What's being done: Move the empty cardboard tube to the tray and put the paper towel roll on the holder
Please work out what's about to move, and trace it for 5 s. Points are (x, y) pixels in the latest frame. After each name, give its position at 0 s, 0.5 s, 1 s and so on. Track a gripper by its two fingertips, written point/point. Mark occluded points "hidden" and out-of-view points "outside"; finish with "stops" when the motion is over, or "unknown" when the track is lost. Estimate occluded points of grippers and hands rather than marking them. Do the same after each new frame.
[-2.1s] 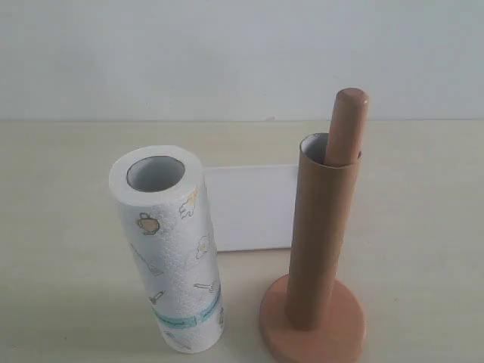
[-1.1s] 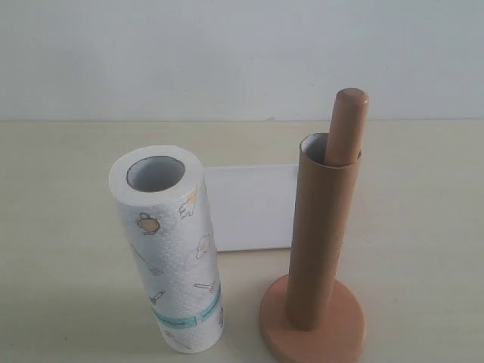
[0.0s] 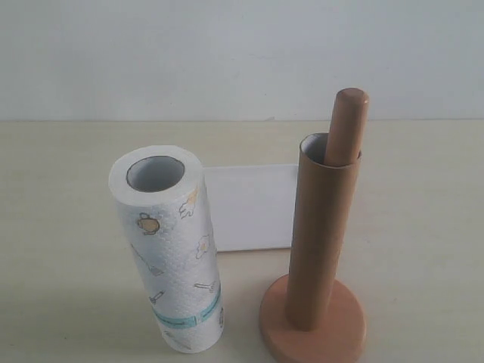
brown cardboard tube: (319, 231) (319, 231) (319, 231) (319, 231) (319, 231) (319, 231) (328, 234) (333, 234) (335, 176) (349, 78) (360, 0)
robot's right gripper: outside outside (419, 238)/(420, 238) (338, 286)/(403, 229) (328, 263)/(402, 201) (276, 246)/(346, 193) (282, 213)/(320, 189) (296, 201)/(335, 183) (289, 184)/(329, 161) (293, 80)/(341, 60) outside

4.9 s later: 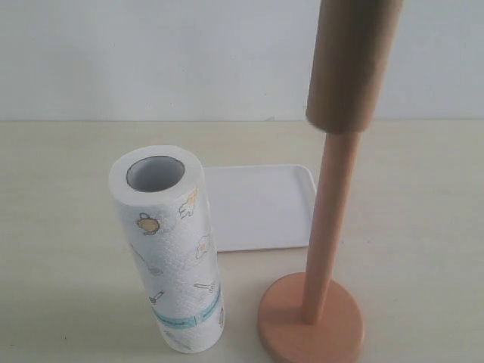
brown cardboard tube: (360, 0) hidden (291, 4) (212, 36) (242, 62) (265, 93) (262, 140) (254, 150) (260, 157) (280, 111) (312, 97)
robot's right gripper: outside outside outside (142, 42)/outside (198, 81)/(202, 40) (221, 119)/(220, 84) (221, 164)/(221, 134) (208, 176)/(210, 147) (214, 183)/(215, 154) (228, 135)/(230, 103) (260, 124)/(261, 94)

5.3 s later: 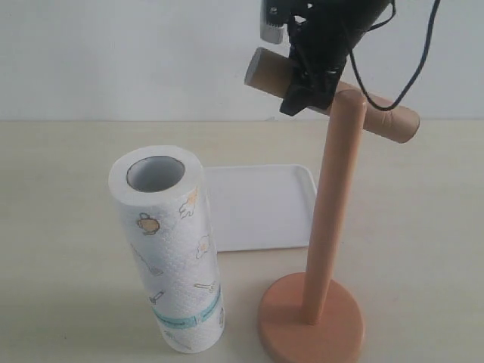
brown cardboard tube: (332, 96) (303, 138) (267, 158) (270, 166) (268, 156) (261, 170) (255, 185) (250, 197) (248, 202) (247, 206) (247, 206)
robot's right gripper: (282, 114)/(283, 86) (264, 148)/(263, 125) (228, 171)/(226, 147) (231, 180)/(229, 156) (229, 171)/(229, 148) (212, 178)/(214, 154) (219, 180)/(224, 156) (223, 182)/(232, 156) (229, 180)/(237, 153) (269, 129)/(269, 129) (377, 51)/(377, 51)

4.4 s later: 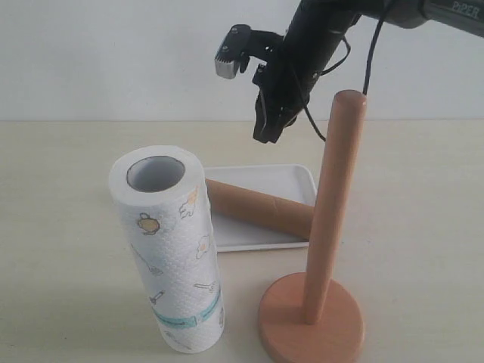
robot's right gripper: (258, 139)/(259, 137) (348, 63)/(348, 63) (444, 44)/(444, 44) outside outside outside outside outside outside outside outside

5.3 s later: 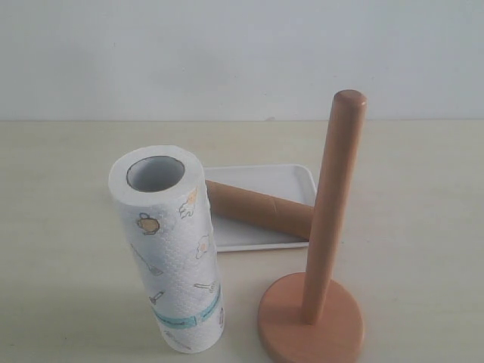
robot's left gripper: outside outside outside outside outside outside outside outside/(45, 260) (15, 231)/(70, 307) (17, 224)/(70, 311) (66, 217)/(109, 291)

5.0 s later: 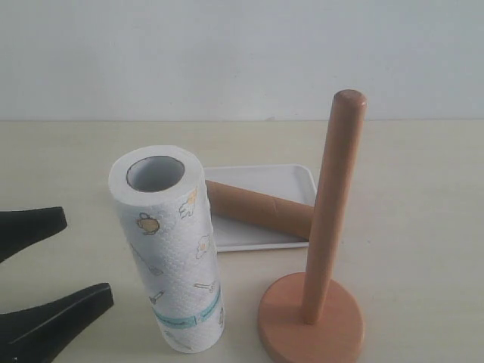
white printed paper towel roll: (173, 250) (173, 250) (176, 250) (180, 248) (168, 224) (135, 167) (124, 57) (257, 0) (339, 0) (342, 20) (345, 45)
robot's left gripper: (66, 217)/(109, 291) (109, 215)/(145, 275) (171, 205)/(199, 275) (200, 205)/(227, 260) (205, 213)/(226, 257) (196, 170)/(218, 218) outside outside outside outside (359, 6)/(425, 38)

